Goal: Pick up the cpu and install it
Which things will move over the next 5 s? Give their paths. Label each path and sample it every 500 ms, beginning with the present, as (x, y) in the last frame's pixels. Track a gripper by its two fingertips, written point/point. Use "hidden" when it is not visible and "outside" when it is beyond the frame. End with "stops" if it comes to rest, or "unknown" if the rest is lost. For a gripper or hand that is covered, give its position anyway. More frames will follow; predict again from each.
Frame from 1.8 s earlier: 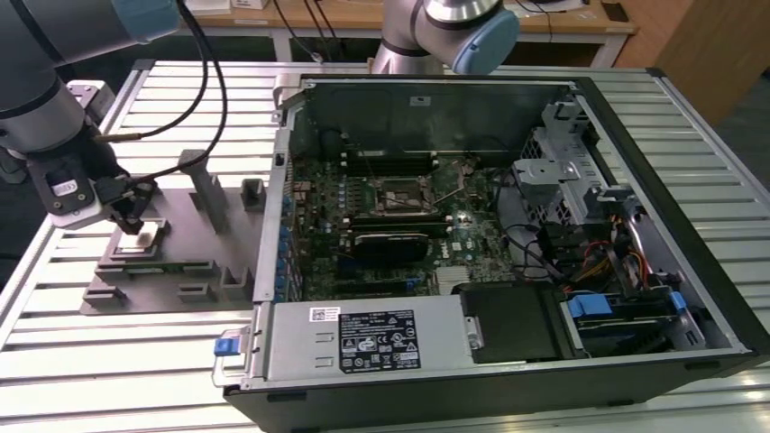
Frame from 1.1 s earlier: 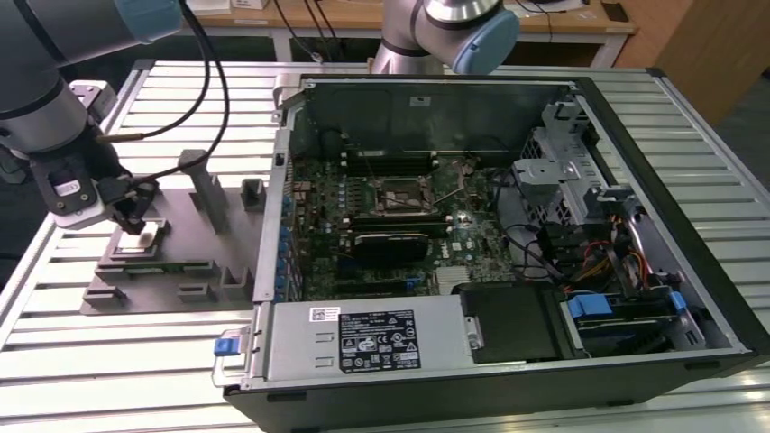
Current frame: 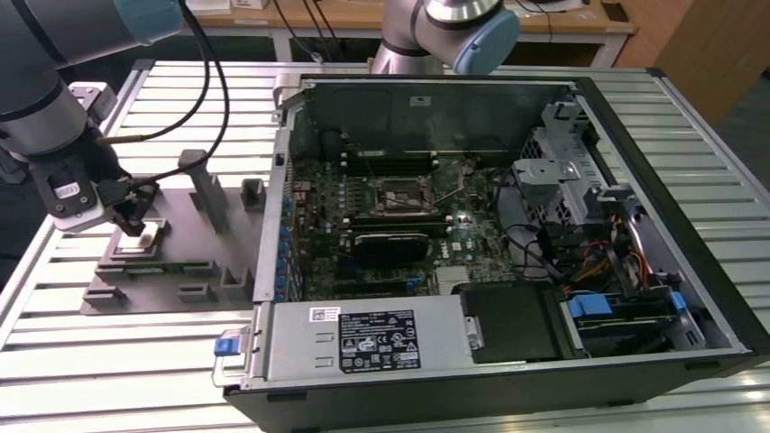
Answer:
gripper: (146, 234)/(146, 234) (147, 234)/(146, 234) (154, 234)/(139, 233) (161, 233)/(130, 233) (165, 233)/(125, 232) (166, 233)/(123, 231) (166, 233)/(123, 231) (171, 231)/(115, 230) stops

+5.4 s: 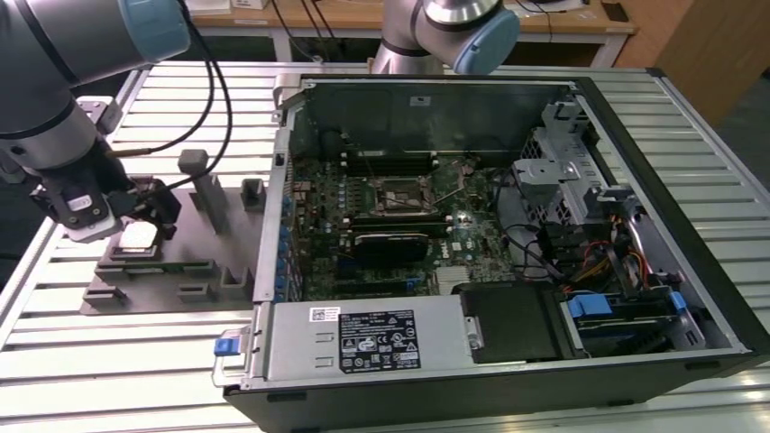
gripper: (176, 237)/(118, 236) (177, 237)/(118, 238) (177, 237)/(118, 238) (175, 238)/(121, 239) (174, 238)/(123, 239) (173, 239)/(125, 240) (173, 239)/(125, 240) (173, 239)/(125, 240) (169, 240)/(131, 241) stops

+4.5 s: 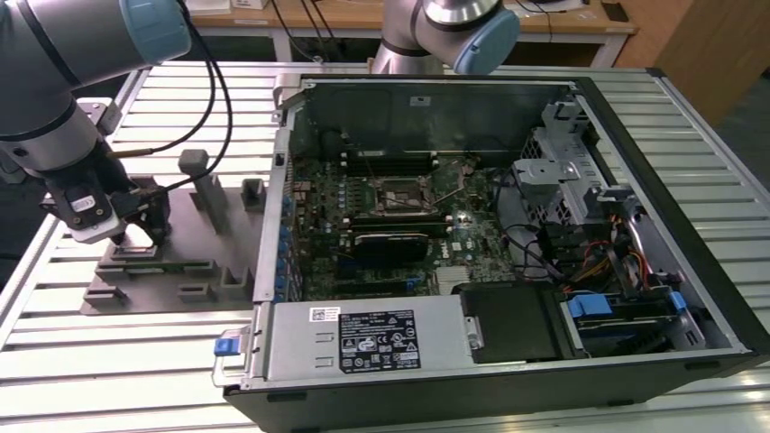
silver square CPU: (138, 237) (136, 234) (133, 231) (131, 227) (127, 223) (123, 217) (118, 211) (113, 206) (108, 201) (104, 195) (100, 189)
gripper: (166, 241)/(135, 241) (166, 241)/(135, 241) (165, 238)/(132, 238) (162, 235)/(129, 235) (157, 228)/(124, 228) (154, 223)/(120, 223) (150, 218)/(116, 218) (146, 212)/(111, 212) (144, 208)/(108, 208) (140, 202)/(104, 203) (137, 197)/(99, 198)

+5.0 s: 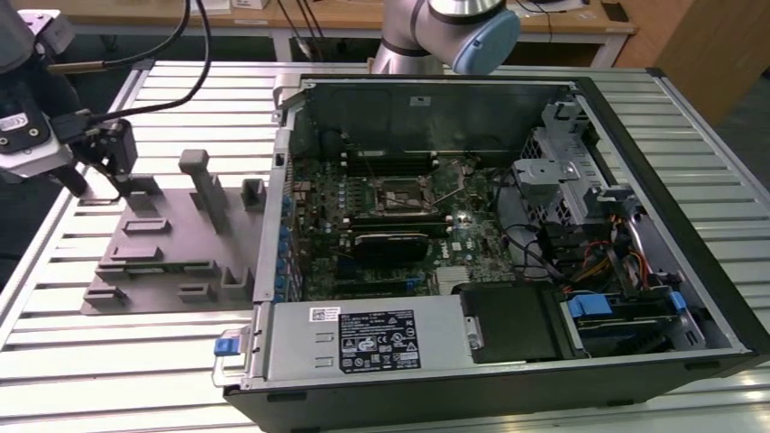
silver square CPU: (100, 189) (95, 183) (91, 177) (86, 171) (81, 164) (77, 157) (72, 150) (66, 144) (62, 139) (58, 133) (55, 130)
gripper: (137, 197)/(99, 198) (133, 191)/(95, 192) (129, 185)/(90, 186) (125, 180)/(86, 180) (122, 174)/(82, 175) (118, 169)/(78, 169) (114, 163)/(73, 163) (110, 157)/(69, 157) (107, 152)/(65, 153) (104, 147)/(61, 148) (101, 142)/(57, 143)

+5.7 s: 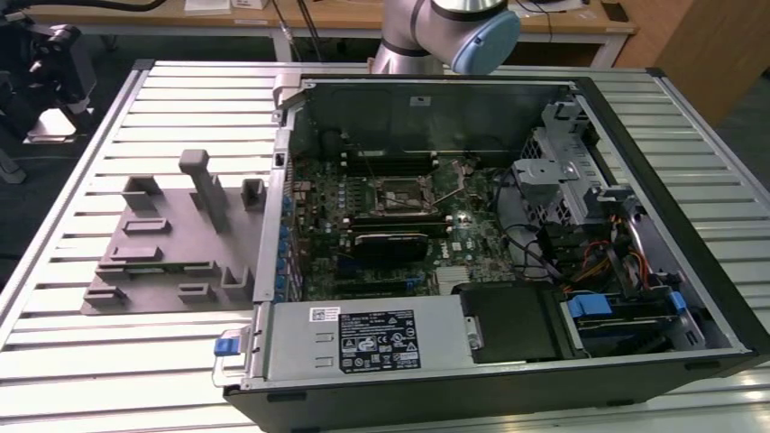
silver square CPU: (52, 125) (54, 125) (62, 125) (72, 125) (89, 125) (109, 124) (131, 124) (153, 124) (175, 124) (198, 124) (220, 124)
gripper: (99, 140)/(56, 140) (100, 140)/(57, 140) (107, 140)/(63, 140) (118, 139)/(75, 140) (133, 139)/(89, 140) (149, 139)/(106, 140) (169, 139)/(127, 140) (191, 139)/(148, 140) (211, 139)/(169, 139) (231, 139)/(189, 139) (252, 139)/(210, 139)

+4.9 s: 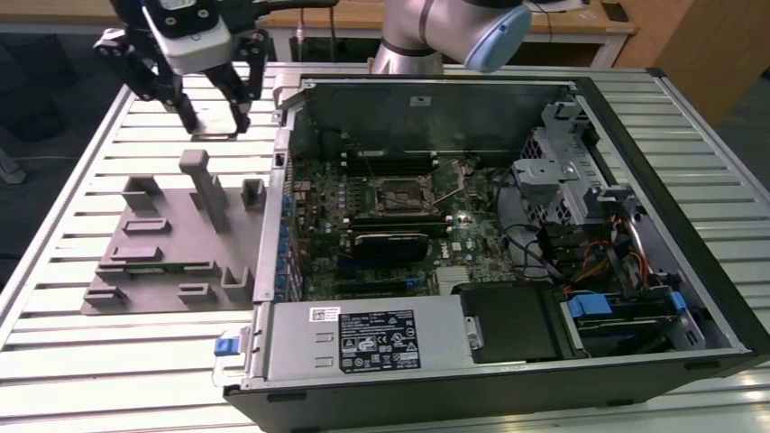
silver square CPU: (215, 124) (237, 124) (259, 124) (281, 124) (302, 124) (324, 125) (344, 127) (362, 132) (380, 137) (397, 141) (408, 144)
gripper: (248, 139)/(206, 139) (269, 139)/(227, 139) (289, 139)/(247, 139) (309, 140)/(268, 139) (329, 140)/(288, 140) (348, 141)/(308, 141) (367, 143)/(327, 143) (385, 147)/(346, 146) (402, 151)/(364, 150) (417, 156)/(379, 154) (428, 161)/(392, 160)

